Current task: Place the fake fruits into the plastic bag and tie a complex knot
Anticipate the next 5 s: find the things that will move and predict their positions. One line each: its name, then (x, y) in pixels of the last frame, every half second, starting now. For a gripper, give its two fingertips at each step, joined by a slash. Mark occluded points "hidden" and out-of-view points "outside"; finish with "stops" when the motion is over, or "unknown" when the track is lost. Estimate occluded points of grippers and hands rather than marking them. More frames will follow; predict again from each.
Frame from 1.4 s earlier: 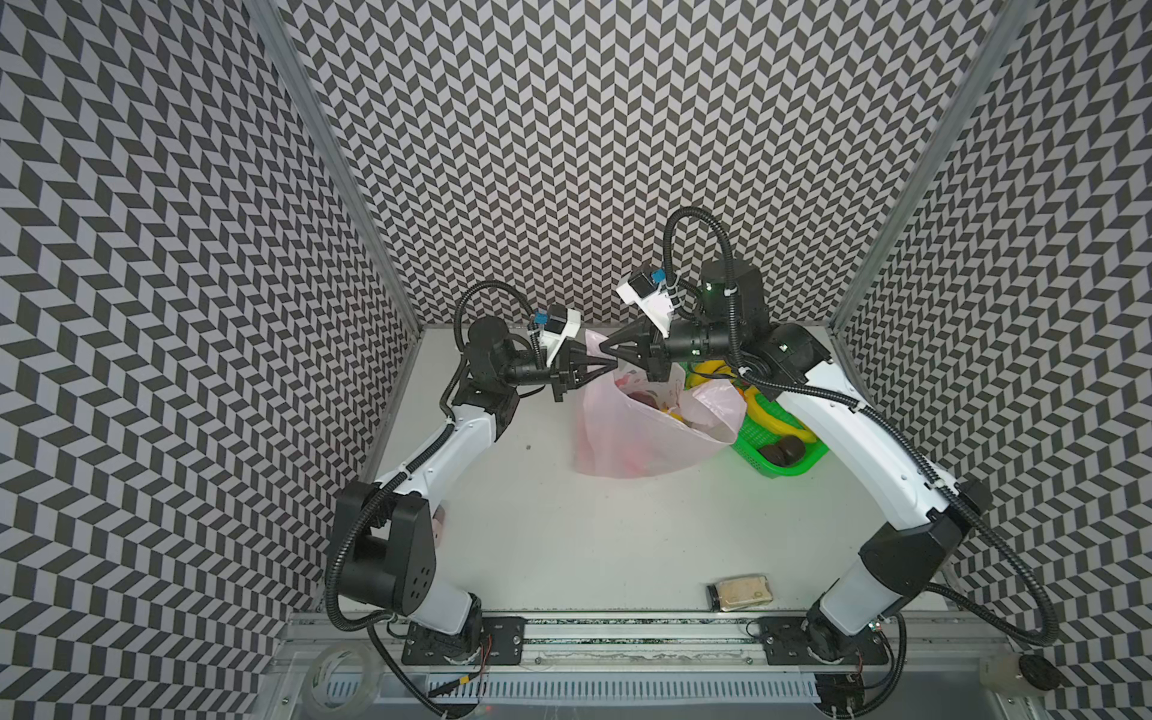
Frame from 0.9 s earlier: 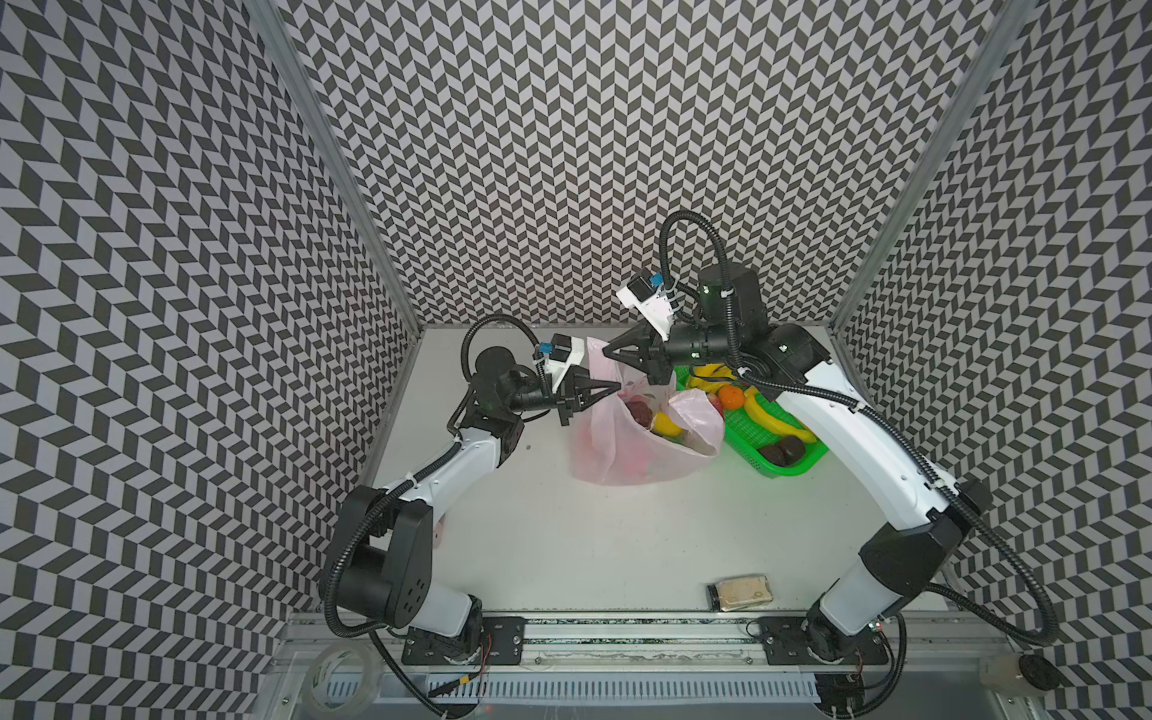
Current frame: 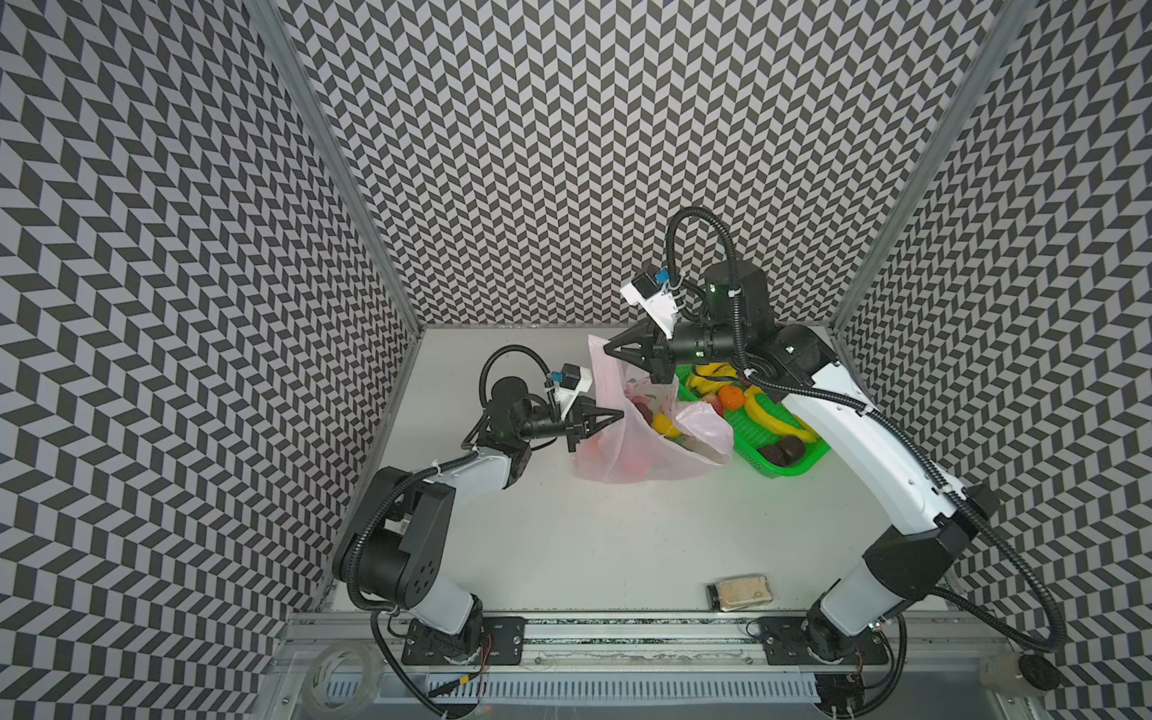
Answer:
robot's left gripper: (624, 414)/(624, 415) (621, 412)/(621, 413) (615, 403)/(619, 415) (570, 368)/(586, 395) (619, 399)/(630, 429) (659, 408)/(672, 423) (676, 377)/(688, 389) (686, 363)/(686, 363) (643, 345)/(654, 358) (637, 347)/(653, 366) (625, 348)/(642, 371)
robot's right gripper: (605, 348)/(605, 346) (671, 322)/(691, 294) (711, 389)/(737, 351) (699, 353)/(720, 326) (705, 365)/(727, 344) (716, 387)/(742, 366) (714, 392)/(740, 369) (713, 397)/(742, 368) (697, 398)/(702, 385) (677, 403)/(682, 385) (672, 392)/(672, 390)

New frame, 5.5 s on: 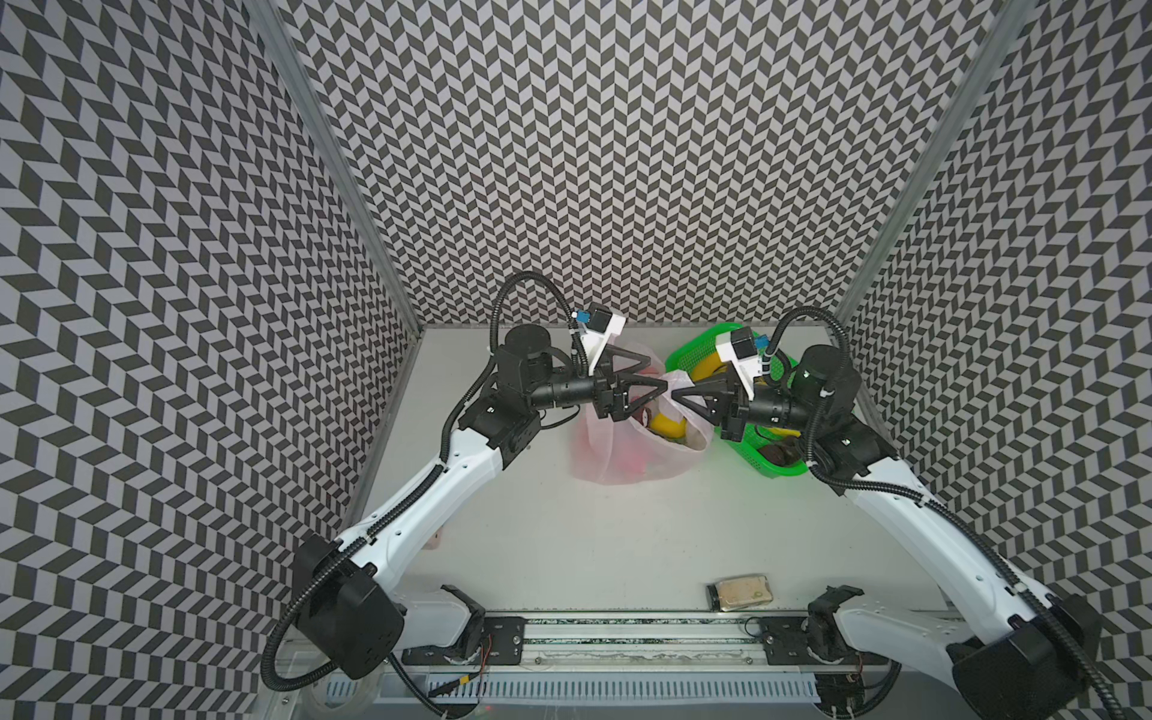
robot's left gripper: (651, 362)/(667, 386) (671, 371)/(680, 384) (677, 372)/(677, 373) (662, 352)/(663, 353) (660, 362)/(660, 363) (664, 357)/(665, 358) (666, 357)/(666, 359) (660, 353)/(661, 354) (655, 350)/(655, 351) (654, 351)/(654, 352) (619, 325)/(626, 351)
robot's right gripper: (672, 394)/(672, 392) (671, 396)/(672, 394) (672, 396)/(672, 391) (696, 395)/(709, 361) (710, 401)/(728, 355) (685, 409)/(692, 356) (647, 393)/(646, 358) (646, 400)/(646, 393) (650, 416)/(650, 413) (656, 427)/(656, 422) (667, 425)/(667, 423)

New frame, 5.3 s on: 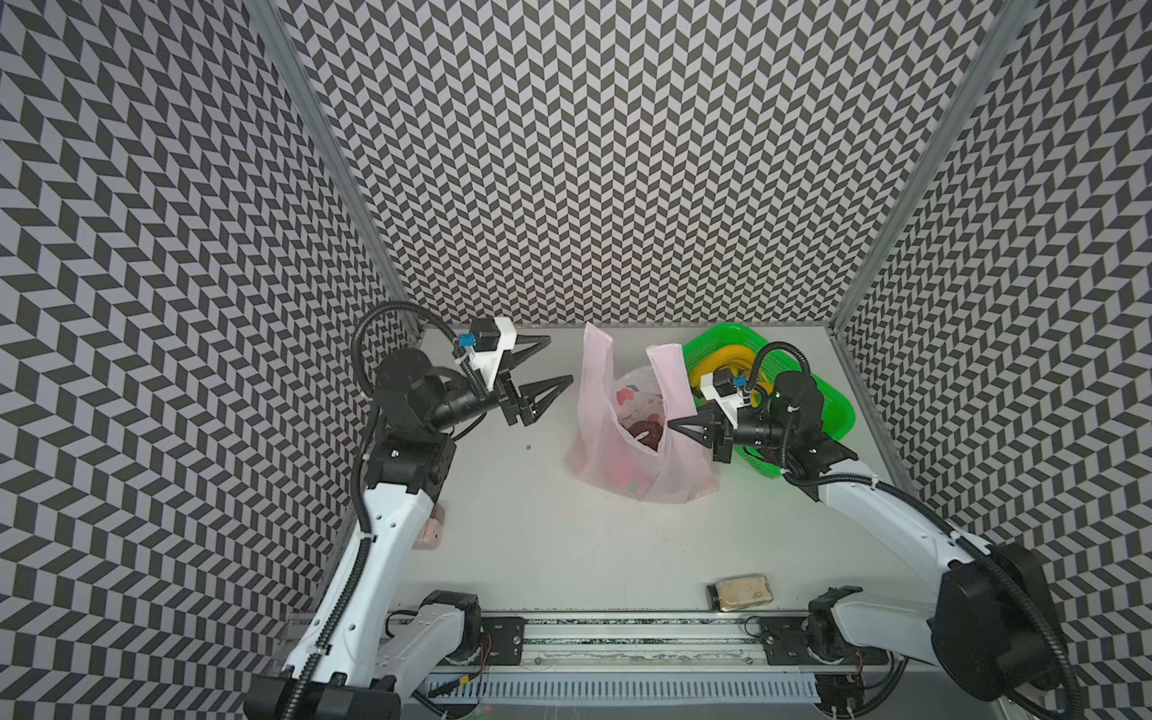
robot's left gripper: (551, 339)/(572, 375) (549, 373)/(575, 408) (578, 370)/(594, 403) (602, 370)/(607, 396) (601, 381)/(602, 382) (598, 380)/(598, 381) (609, 399)/(609, 400) (629, 417)/(629, 418) stops

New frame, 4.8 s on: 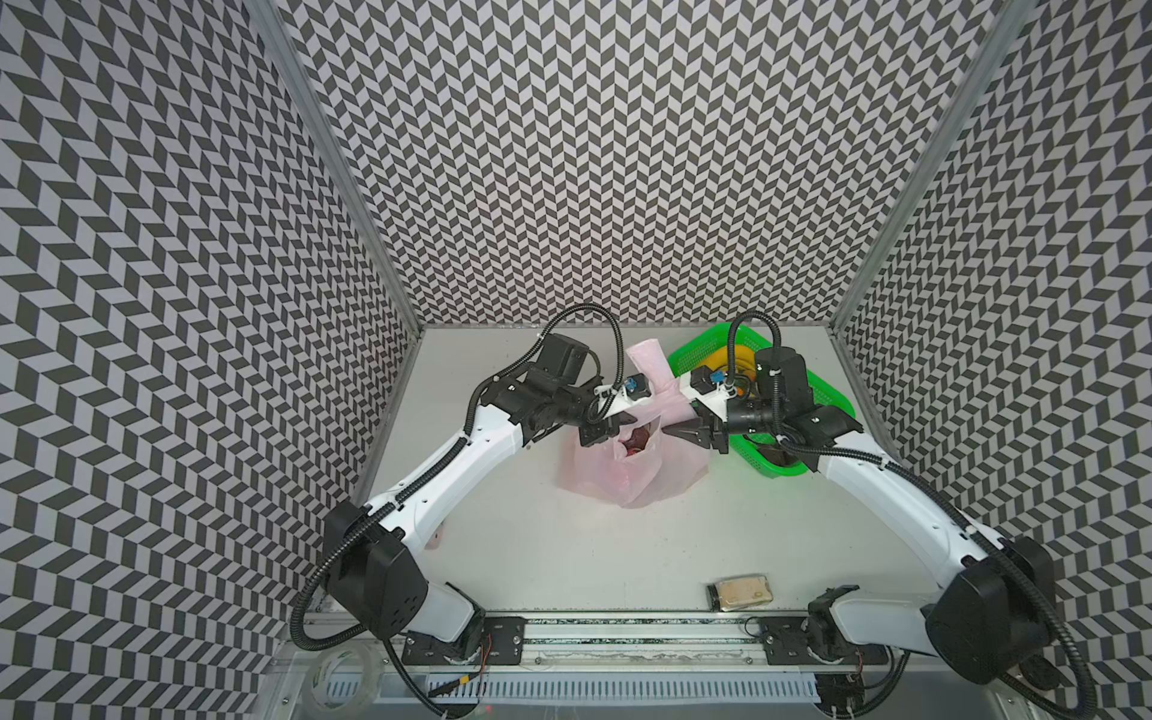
robot's left gripper: (636, 419)/(636, 420) (636, 415)/(636, 416) (638, 414)/(638, 415) (638, 413)/(638, 414) (636, 403)/(636, 405) (618, 387)/(626, 415) (600, 341)/(614, 366) (648, 330)/(660, 353) (672, 342)/(673, 377) (676, 359)/(673, 399) (671, 381)/(671, 419)

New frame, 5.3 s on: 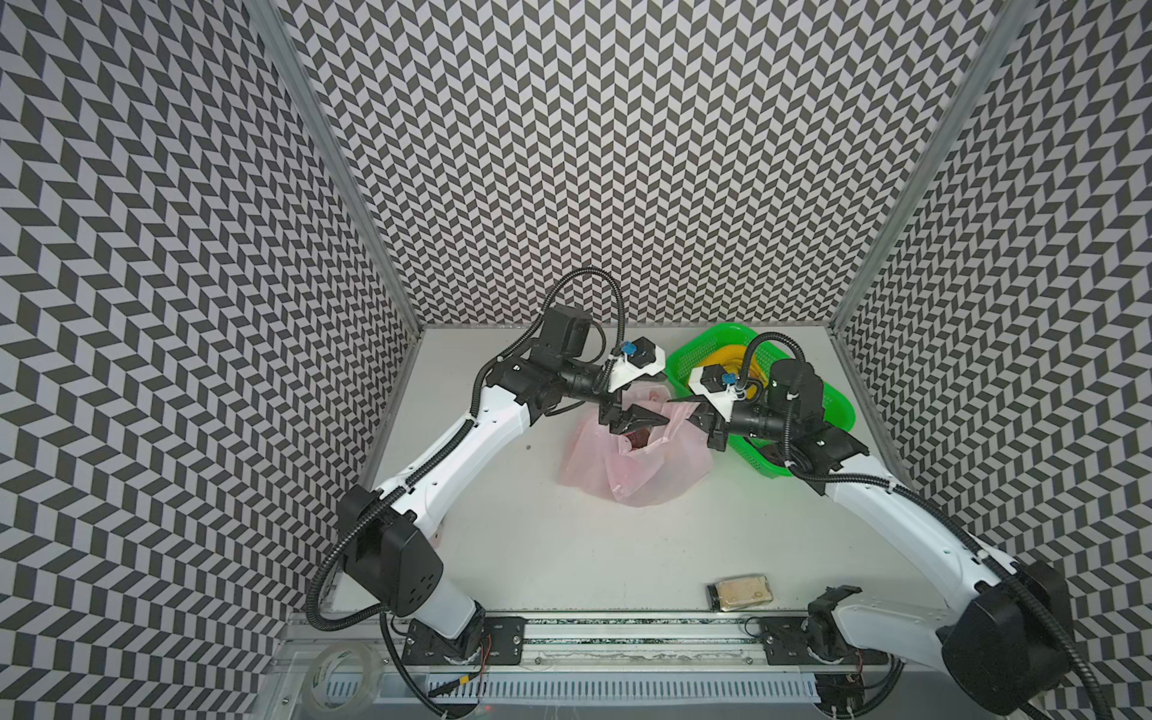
robot's left gripper: (667, 379)/(669, 421) (666, 357)/(676, 400) (672, 379)/(679, 426) (665, 381)/(675, 425) (662, 391)/(670, 425) (657, 402)/(661, 417) (657, 407)/(658, 409) (658, 404)/(658, 405) (657, 404)/(657, 405) (644, 388)/(651, 410) (628, 396)/(633, 406)
robot's right gripper: (666, 407)/(666, 405) (663, 412)/(664, 409) (665, 408)/(666, 406) (665, 407)/(666, 405) (666, 408)/(666, 406) (666, 409)/(666, 407) (667, 414)/(675, 393) (676, 428)/(696, 379) (660, 419)/(672, 390) (664, 401)/(665, 399) (664, 398)/(665, 396)

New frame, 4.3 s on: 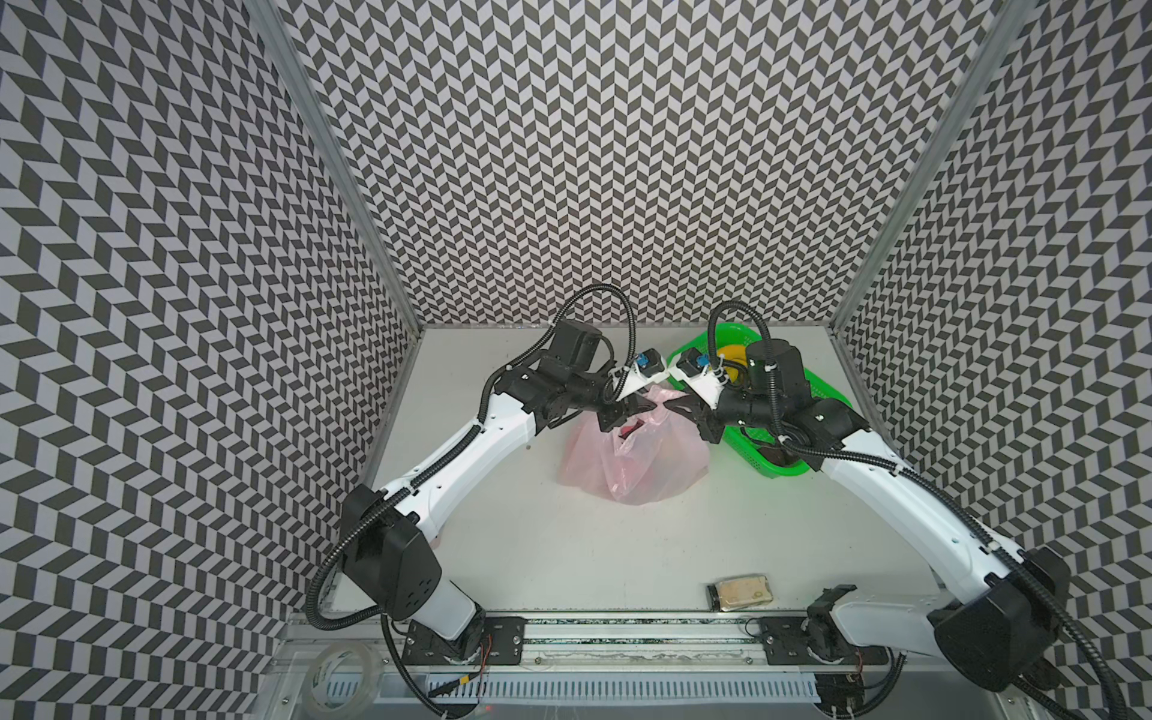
robot's left gripper: (654, 400)/(656, 407) (623, 386)/(634, 410) (633, 398)/(634, 400) (630, 392)/(637, 404) (623, 373)/(638, 409) (639, 381)/(647, 409) (647, 395)/(647, 396) (648, 394)/(648, 395) (646, 388)/(650, 400) (628, 395)/(631, 401) (626, 393)/(627, 394)
robot's right gripper: (663, 405)/(665, 401) (663, 399)/(664, 397) (665, 394)/(666, 393) (664, 391)/(665, 390) (660, 395)/(661, 393) (657, 398)/(658, 396) (654, 406)/(662, 395) (648, 400)/(665, 372) (656, 393)/(657, 391) (660, 387)/(661, 385) (669, 378)/(671, 376)

